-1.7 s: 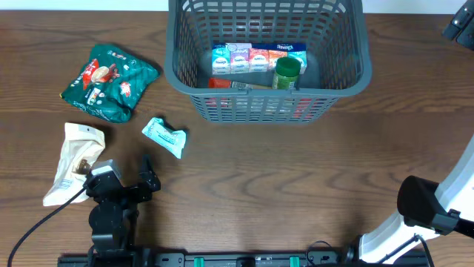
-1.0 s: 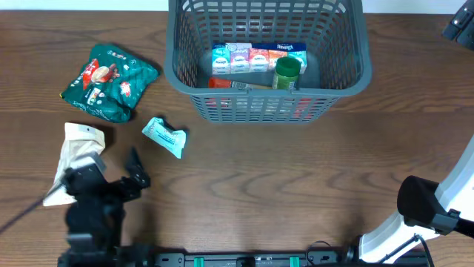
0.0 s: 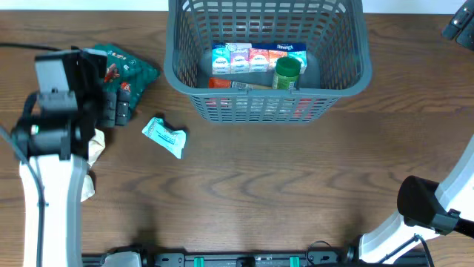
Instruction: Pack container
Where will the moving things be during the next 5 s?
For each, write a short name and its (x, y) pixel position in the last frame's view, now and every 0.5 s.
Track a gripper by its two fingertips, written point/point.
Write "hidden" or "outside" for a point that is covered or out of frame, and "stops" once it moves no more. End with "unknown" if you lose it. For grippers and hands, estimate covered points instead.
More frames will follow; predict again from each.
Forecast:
dark green Nescafe bag: (110, 82) (110, 82) (110, 82) (110, 82) (110, 82) (110, 82) (110, 82) (106, 80) (92, 63) (94, 22) (200, 18)
left gripper: (52, 93)/(118, 90) (58, 80)/(114, 86) (65, 72)/(112, 84) (78, 76)/(118, 93) (87, 77)/(117, 91) (93, 79)/(112, 89) (97, 81)/(109, 88) (92, 76)/(104, 83) (75, 57)/(87, 63) (74, 12)/(86, 17) (176, 6)/(182, 14)

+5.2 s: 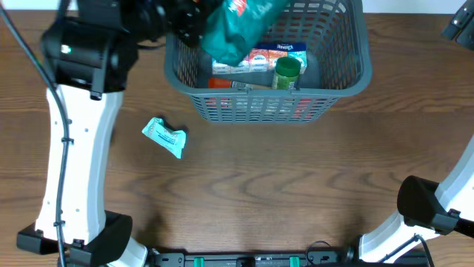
dark green Nescafe bag: (243, 16) (253, 40) (253, 53) (248, 65) stops
green-lidded jar: (286, 75) (286, 75) (286, 75) (301, 74) stops
left gripper: (216, 4)/(221, 13) (238, 17)/(242, 28) (247, 30)/(250, 39) (241, 15)/(264, 43) (81, 11)/(144, 19) (48, 26)/(111, 56) (103, 92)/(148, 75) (133, 128)/(169, 94) (147, 145)/(180, 111) (150, 149)/(180, 119) (151, 151)/(179, 123)

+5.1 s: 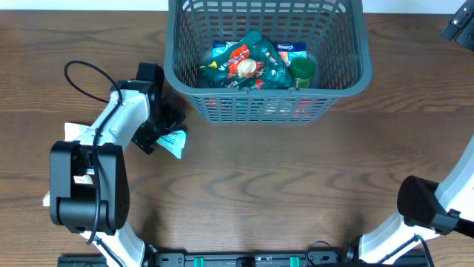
small light teal packet: (165, 137) (162, 142) (150, 132) (133, 66) (160, 13) (228, 18) (244, 34) (226, 48) (218, 50) stops
left gripper: (151, 151)/(179, 123) (159, 145)/(167, 137) (147, 134)/(155, 127) (129, 69)/(138, 60) (159, 16)/(166, 7) (235, 20)/(241, 15) (252, 37)/(261, 29) (222, 33)/(231, 13) (112, 23)/(144, 28) (48, 58)/(100, 74) (42, 118)/(97, 124)

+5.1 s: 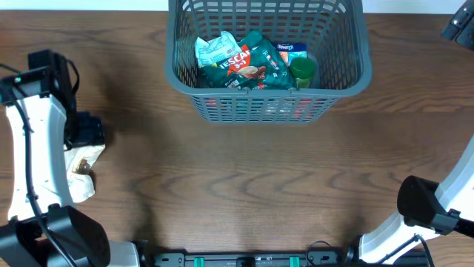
cream white pouch: (76, 164) (76, 164) (76, 164) (76, 164) (76, 164) (76, 164) (76, 164) (74, 162) (73, 158) (55, 119) (87, 57)
left gripper: (41, 130)/(96, 133) (33, 142)/(89, 145) (32, 139)/(90, 140) (42, 154)/(99, 156) (46, 165)/(103, 168) (42, 163)/(95, 169) (46, 161)/(95, 167) (55, 158)/(90, 163) (62, 155)/(81, 158) (48, 116)/(60, 119) (78, 53)/(90, 56)

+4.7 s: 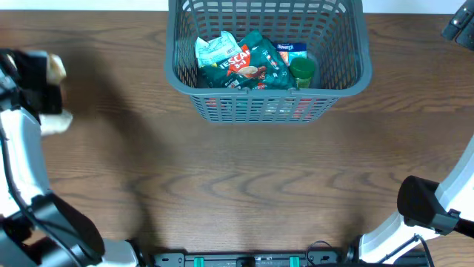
cream white pouch: (44, 94) (115, 32) (200, 30) (241, 32) (246, 41) (245, 50) stops
left gripper: (37, 91)/(49, 93) (106, 28)/(117, 31) (191, 26)/(201, 31) (232, 28)/(241, 34) (238, 35)/(251, 42) (234, 34)/(265, 47) (139, 19)/(189, 36) (59, 42)/(126, 48) (44, 48)/(115, 52) (44, 48)/(115, 52) (33, 46)/(110, 46)

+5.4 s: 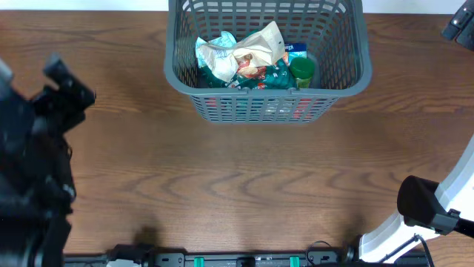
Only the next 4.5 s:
left gripper: (0, 78)/(53, 56) (4, 126)/(64, 96) (39, 137)/(99, 108) (56, 154)/(112, 129) (69, 163)/(122, 139) (79, 171)/(130, 147) (84, 175)/(134, 152) (87, 178)/(137, 155) stops

